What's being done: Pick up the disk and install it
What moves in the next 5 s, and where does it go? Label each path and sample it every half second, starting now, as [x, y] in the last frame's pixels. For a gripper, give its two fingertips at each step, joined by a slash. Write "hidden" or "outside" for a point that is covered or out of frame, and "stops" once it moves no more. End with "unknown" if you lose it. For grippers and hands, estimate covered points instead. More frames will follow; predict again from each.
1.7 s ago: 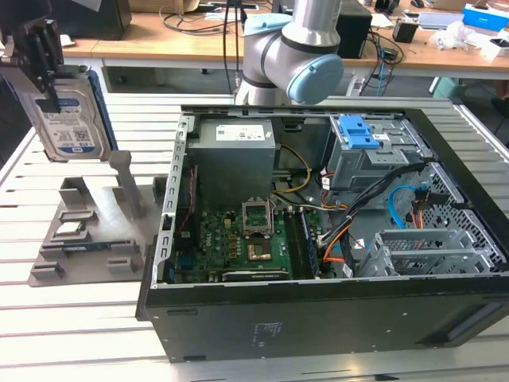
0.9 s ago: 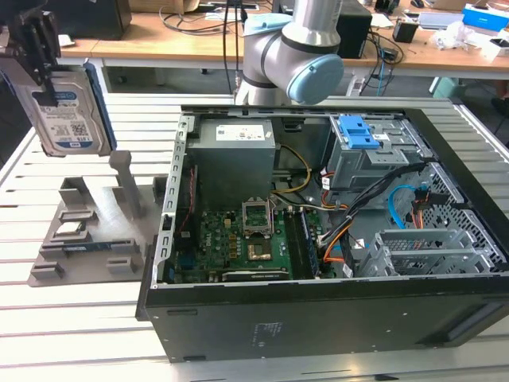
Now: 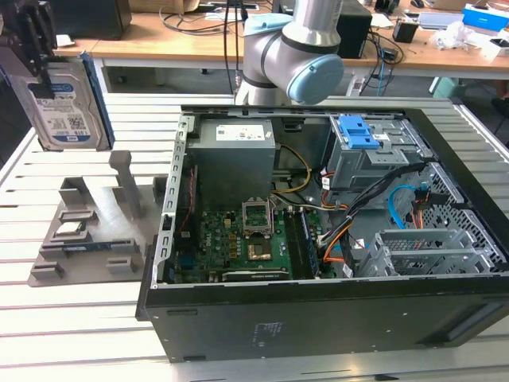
hard disk in blue caddy: [61, 104] [60, 101] [58, 98] [57, 95] [55, 92] [54, 88] [52, 84] [51, 80] [49, 76] [47, 71] [45, 66]
black robot gripper: [43, 97]/[49, 89] [42, 94]/[48, 86] [40, 90]/[46, 82] [39, 87]/[45, 79] [37, 83]/[44, 75] [35, 79]/[42, 71] [34, 75]/[40, 67] [32, 70]/[38, 62] [29, 65]/[36, 57] [27, 60]/[34, 53] [24, 55]/[32, 47]

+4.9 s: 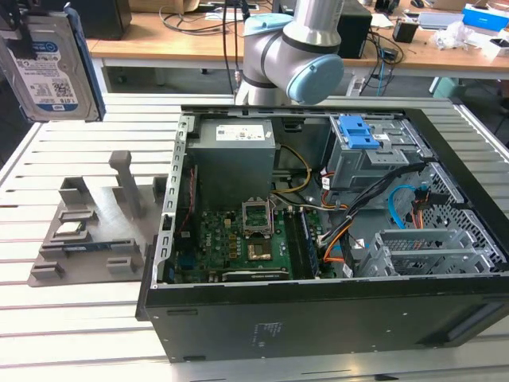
hard disk in blue caddy: [45, 68] [42, 58] [39, 51] [37, 46] [35, 40] [32, 33] [30, 25] [31, 21] [32, 16] [33, 12] [35, 8]
black robot gripper: [25, 57]/[33, 49] [20, 46]/[28, 39] [16, 37]/[24, 30] [13, 31]/[21, 24] [10, 25]/[18, 18] [7, 17]/[15, 10] [3, 7]/[12, 2] outside outside outside outside

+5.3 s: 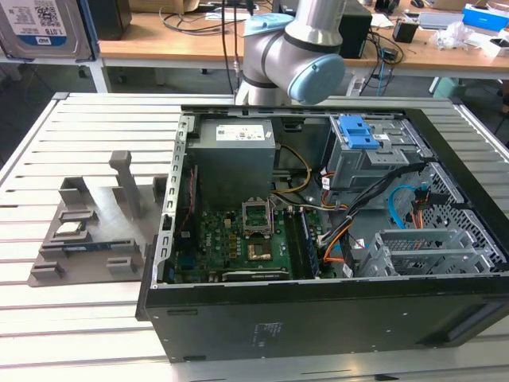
hard disk in blue caddy: [36, 6] [52, 6] [68, 6] [76, 6] [89, 6] [97, 6] [109, 6] [121, 6] [135, 6] [148, 6] [161, 6]

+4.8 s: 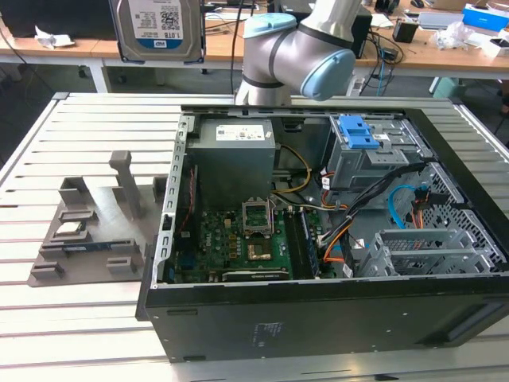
hard disk in blue caddy: [156, 6] [168, 6] [180, 6] [191, 6] [201, 7] [212, 7] [222, 7] [236, 7] [250, 8] [264, 8] [278, 8]

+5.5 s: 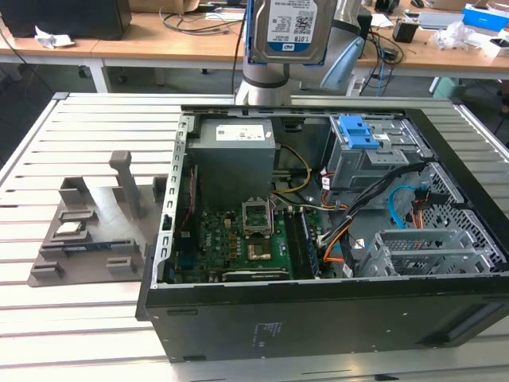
hard disk in blue caddy: [292, 8] [301, 8] [308, 11] [311, 16] [314, 20] [317, 25] [321, 30] [324, 35] [327, 40] [330, 44] [334, 49]
black robot gripper: outside outside outside outside outside outside [319, 4]/[317, 0] [322, 9]/[320, 3] [326, 13]/[323, 7] [329, 18]/[326, 10] [332, 23]/[329, 14]

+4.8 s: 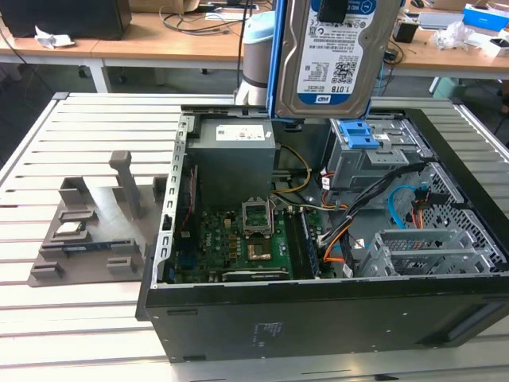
hard disk in blue caddy: [332, 47] [336, 52] [339, 56] [343, 61] [348, 67] [356, 77] [364, 87] [370, 95] [376, 103] [383, 112] [391, 123]
black robot gripper: [331, 21]/[328, 12] [334, 26]/[331, 16] [337, 30]/[334, 21] [341, 35]/[337, 25] [346, 43]/[342, 32] [354, 54]/[349, 42] [361, 66]/[356, 53] [368, 76]/[362, 62] [373, 84]/[367, 69] [380, 94]/[374, 79] [389, 108]/[381, 91]

